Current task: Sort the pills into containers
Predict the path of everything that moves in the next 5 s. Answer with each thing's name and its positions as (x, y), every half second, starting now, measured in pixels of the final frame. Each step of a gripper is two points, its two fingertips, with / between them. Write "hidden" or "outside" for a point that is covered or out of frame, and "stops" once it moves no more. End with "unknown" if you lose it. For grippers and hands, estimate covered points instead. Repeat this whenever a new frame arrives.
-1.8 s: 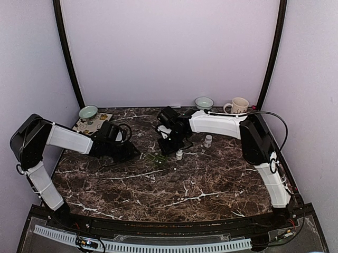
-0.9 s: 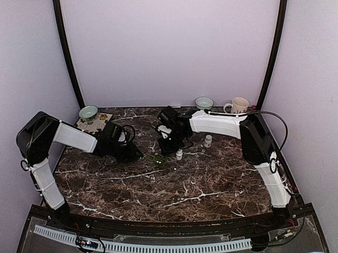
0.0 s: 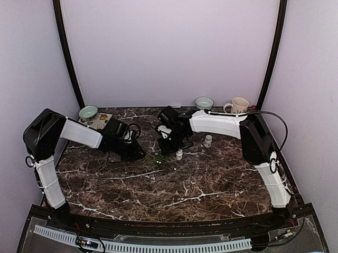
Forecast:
robot's left gripper: (143, 157)/(146, 155) (146, 158)/(148, 156) (148, 155)/(150, 154) (152, 158)/(154, 157) (156, 161)/(158, 159) (155, 164)/(160, 161) (155, 164)/(160, 161) (159, 162)/(165, 159) (159, 165)/(167, 162) stops

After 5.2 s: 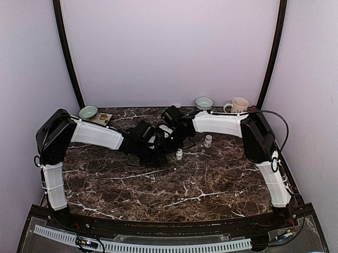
robot's left gripper: (159, 165)/(167, 163) (160, 166)/(168, 163) (160, 166)/(167, 164) (160, 167)/(168, 164) (154, 167)/(165, 164) (145, 168)/(157, 166) (140, 167)/(153, 163) (148, 166)/(158, 161) stops
robot's right gripper: (161, 154)/(163, 154) (163, 154)/(164, 154) (164, 154)/(165, 154) (163, 155)/(166, 154) (163, 155)/(167, 154) (161, 155)/(166, 153) (159, 150)/(166, 148) (157, 144)/(165, 143) (158, 152)/(168, 150) (156, 153)/(167, 151) (155, 156)/(165, 153)

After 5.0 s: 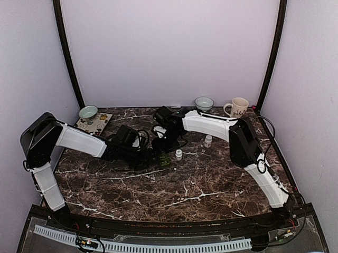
green pill organizer: (164, 159) (164, 159) (163, 158) (159, 152) (160, 152) (160, 153) (159, 153) (158, 152) (157, 151) stops
robot's left gripper: (149, 166)/(160, 161) (150, 166)/(160, 161) (147, 166)/(158, 161) (146, 165)/(157, 160) (152, 160)/(162, 154) (154, 162)/(163, 157) (157, 161)/(166, 157) (158, 159)/(164, 157) (158, 158)/(162, 156) (157, 157)/(160, 155) (154, 159)/(157, 158)
robot's right gripper: (154, 156)/(165, 153) (157, 156)/(164, 154) (155, 154)/(162, 152) (152, 147)/(159, 146) (153, 148)/(160, 147) (153, 150)/(161, 149) (152, 149)/(159, 148) (152, 148)/(159, 148) (152, 145)/(159, 144) stops

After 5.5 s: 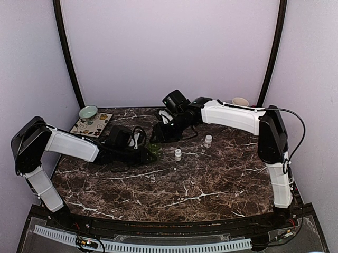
robot's left gripper: (152, 161)/(156, 159) (154, 160)/(158, 159) (155, 160)/(159, 158) (155, 159)/(159, 158) (154, 160)/(158, 158) (155, 159)/(159, 158) (155, 158)/(159, 157) (157, 157)/(161, 156) (156, 159)/(160, 157) (158, 156)/(160, 155) (162, 157)/(163, 156)
robot's right gripper: (151, 142)/(161, 142) (151, 142)/(161, 142) (152, 144)/(162, 145) (152, 142)/(162, 143) (149, 140)/(159, 141) (147, 139)/(156, 140) (144, 137)/(150, 139) (144, 139)/(150, 142) (145, 139)/(151, 142) (146, 135)/(152, 138) (155, 133)/(162, 131)

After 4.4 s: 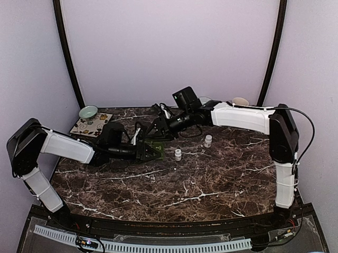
green pill organizer: (156, 148) (158, 145) (161, 148) (162, 150) (163, 152) (164, 153) (164, 155) (164, 156) (168, 158) (182, 149) (190, 152)
robot's left gripper: (158, 157)/(160, 155) (161, 157)/(162, 156) (162, 162)/(162, 161) (163, 162)/(164, 160) (163, 162)/(164, 161) (163, 162)/(163, 161) (163, 164)/(163, 162) (161, 162)/(162, 160) (150, 149)/(152, 148) (140, 141)/(146, 140) (140, 137)/(146, 135)
robot's right gripper: (145, 136)/(151, 139) (153, 133)/(160, 132) (162, 134)/(168, 131) (162, 141)/(166, 138) (162, 144)/(166, 142) (163, 146)/(164, 145) (163, 147)/(164, 146) (164, 149)/(165, 149) (167, 150)/(168, 150) (186, 143)/(188, 144) (200, 147)/(202, 149)

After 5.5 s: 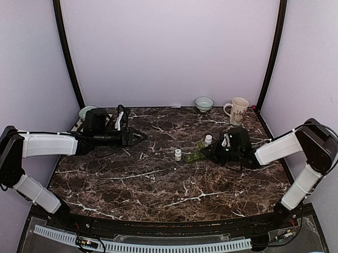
green pill organizer: (196, 154) (199, 155) (199, 156) (200, 159) stops
robot's left gripper: (141, 139)/(147, 137) (141, 140)/(147, 139) (142, 142)/(148, 140) (143, 143)/(149, 141) (143, 143)/(148, 141) (142, 144)/(148, 142) (138, 142)/(144, 141) (116, 118)/(130, 116) (117, 127)/(130, 126) (115, 134)/(128, 133) (115, 136)/(128, 135)
robot's right gripper: (202, 150)/(204, 153) (204, 152)/(206, 155) (204, 153)/(206, 157) (204, 155)/(208, 160) (206, 158)/(212, 164) (208, 154)/(215, 158) (204, 128)/(219, 127) (223, 87)/(245, 90) (185, 103)/(200, 99) (171, 139)/(186, 132) (172, 147)/(185, 141)

